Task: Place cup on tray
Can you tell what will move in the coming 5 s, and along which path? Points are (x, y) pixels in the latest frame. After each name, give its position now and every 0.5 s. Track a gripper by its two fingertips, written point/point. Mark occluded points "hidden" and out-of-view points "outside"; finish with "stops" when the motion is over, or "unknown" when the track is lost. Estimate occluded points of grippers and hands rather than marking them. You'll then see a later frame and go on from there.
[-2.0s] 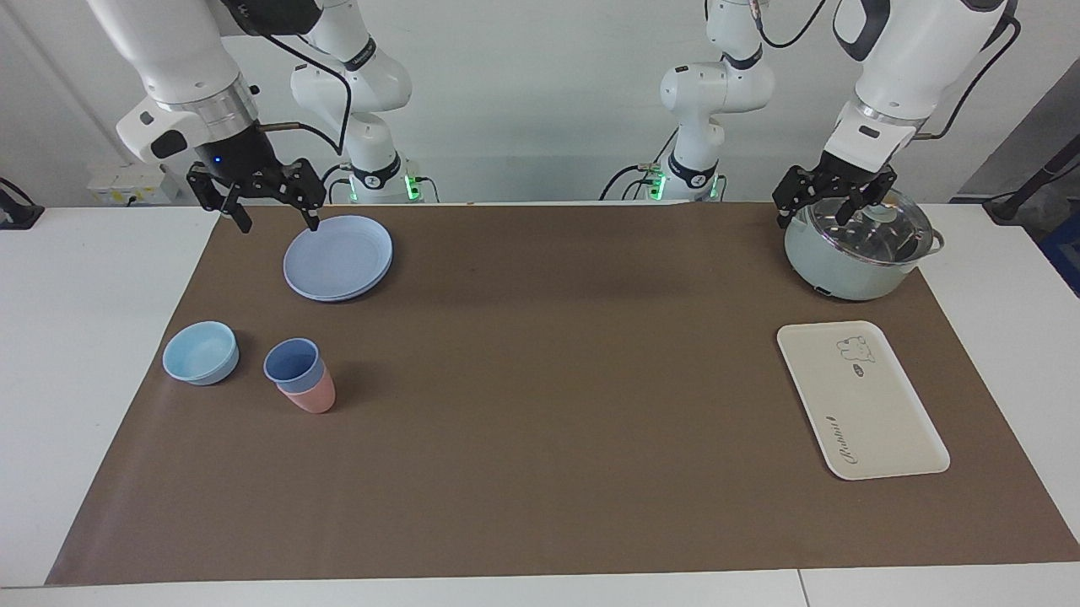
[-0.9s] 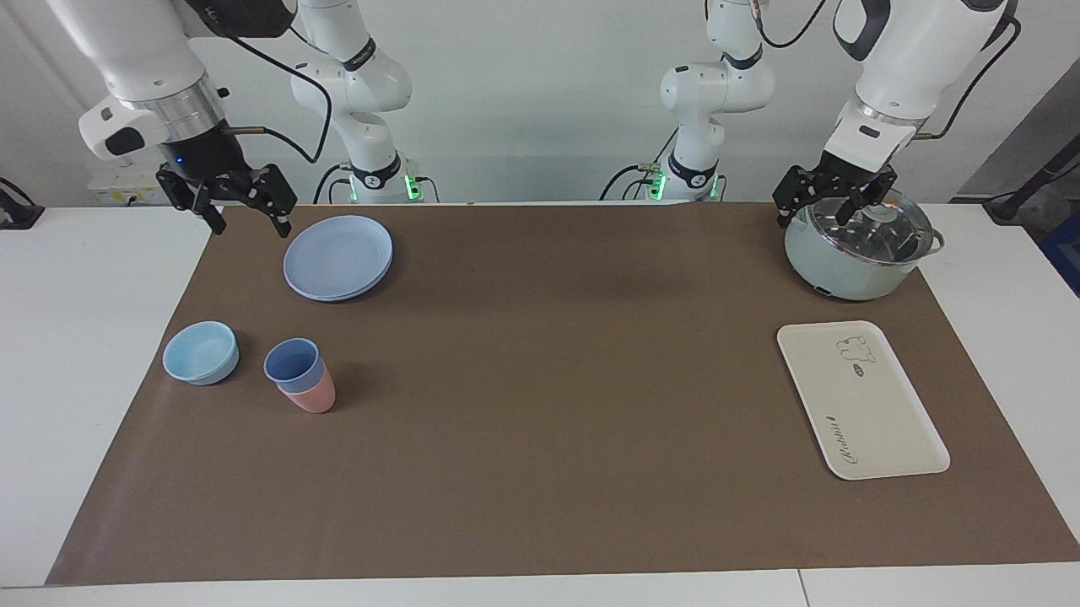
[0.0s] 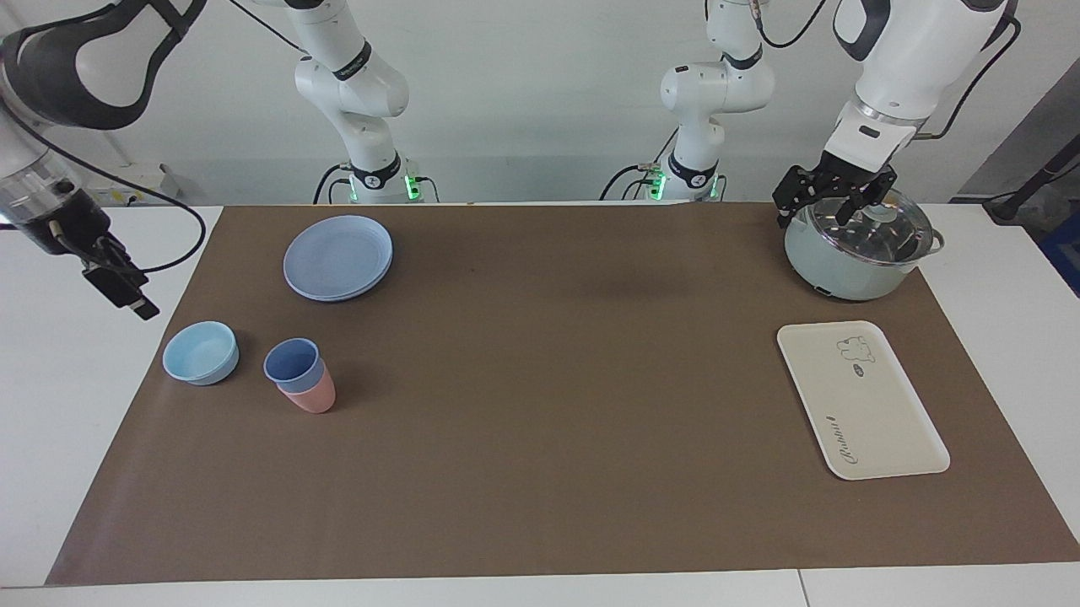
blue cup: (299, 371) (299, 371) (299, 371) (299, 371) (299, 371) (299, 371) (299, 371) (303, 371) (308, 363) (358, 331) (451, 308)
pink cup: (305, 384) (305, 384) (305, 384) (305, 384) (305, 384) (305, 384) (305, 384) (311, 384) (316, 377) (365, 350) (451, 327)
robot's left gripper: (785, 223)/(840, 220) (785, 223)/(840, 220) (785, 223)/(840, 220) (785, 223)/(840, 220) (785, 223)/(840, 220) (785, 223)/(840, 220) (786, 224)/(840, 220) (785, 222)/(841, 222) (785, 223)/(841, 223) (785, 226)/(840, 225) (710, 241)/(758, 233)
robot's right gripper: (141, 285)/(152, 315) (137, 355)/(133, 393) (182, 391)/(170, 432) (239, 387)/(231, 429) (288, 379)/(283, 420) (301, 373)/(295, 413) (314, 372)/(308, 410) (324, 375)/(317, 411) (331, 369)/(325, 403) (372, 340)/(370, 375) (453, 317)/(453, 355)

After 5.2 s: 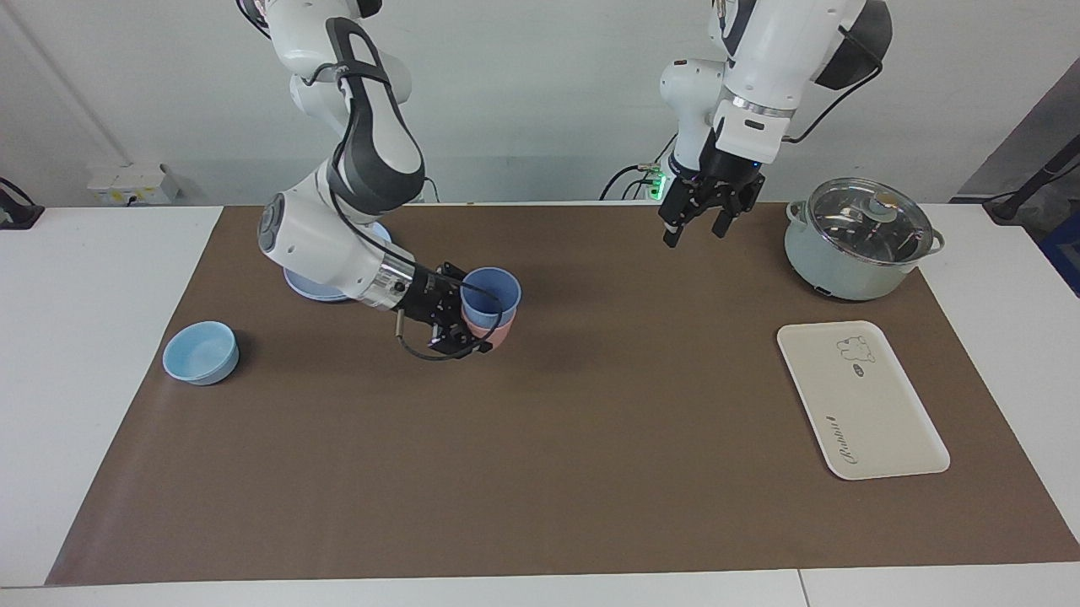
blue cup: (491, 300) (536, 273) (550, 271) (550, 269) (557, 263) (615, 268) (739, 291) (830, 320) (849, 344) (844, 350) (842, 352)
pink cup: (488, 319) (531, 295) (545, 295) (544, 296) (538, 299) (500, 313) (410, 349) (344, 371) (310, 381) (299, 393) (288, 405)
robot's left gripper: (673, 243)/(718, 234) (586, 239)/(625, 230) (561, 252)/(596, 243) (560, 267)/(572, 264) (568, 255)/(570, 254) (632, 253)/(634, 252) (765, 284)/(767, 283) (856, 314)/(857, 314) (875, 339)/(877, 339) (861, 346)/(879, 343) (863, 330)/(904, 326)
robot's right gripper: (488, 310)/(488, 348) (528, 285)/(531, 321) (541, 284)/(545, 319) (541, 285)/(544, 320) (535, 289)/(539, 323) (499, 308)/(495, 345) (418, 343)/(409, 380) (356, 363)/(342, 400) (325, 374)/(309, 411) (319, 384)/(303, 420) (310, 396)/(291, 432)

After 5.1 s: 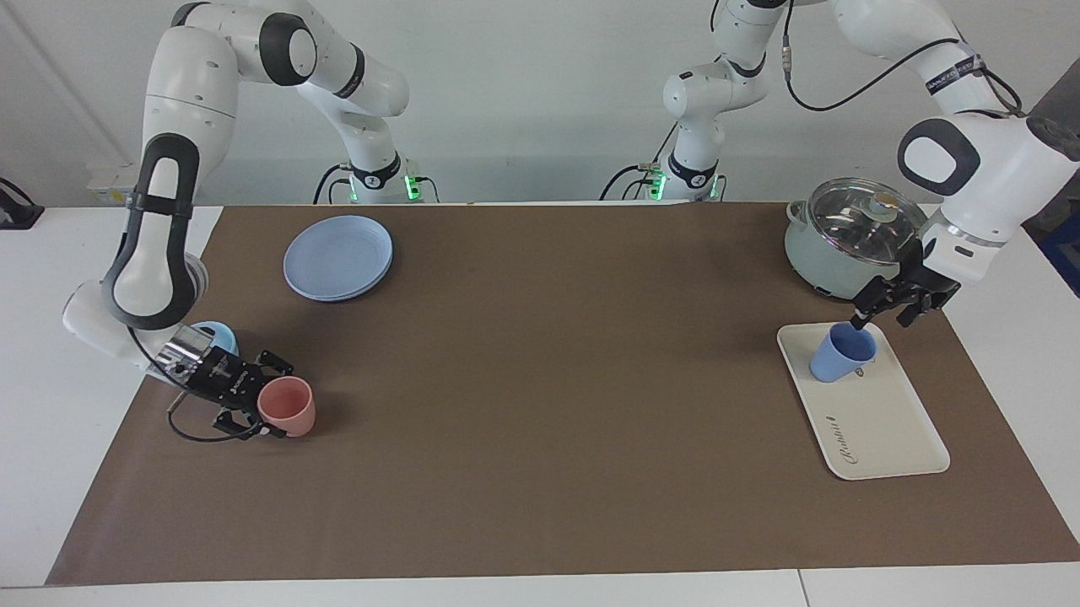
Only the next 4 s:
robot's left gripper: (859, 325)/(904, 322) (792, 290)/(845, 293) (787, 233)/(844, 235) (802, 212)/(860, 214) stops
robot's right gripper: (307, 398)/(288, 434) (295, 395)/(269, 436) (248, 379)/(232, 418) (219, 350)/(236, 383) (262, 309)/(309, 320) (270, 260)/(328, 263) (257, 246)/(317, 248) (263, 239)/(322, 240) (262, 239)/(322, 238)

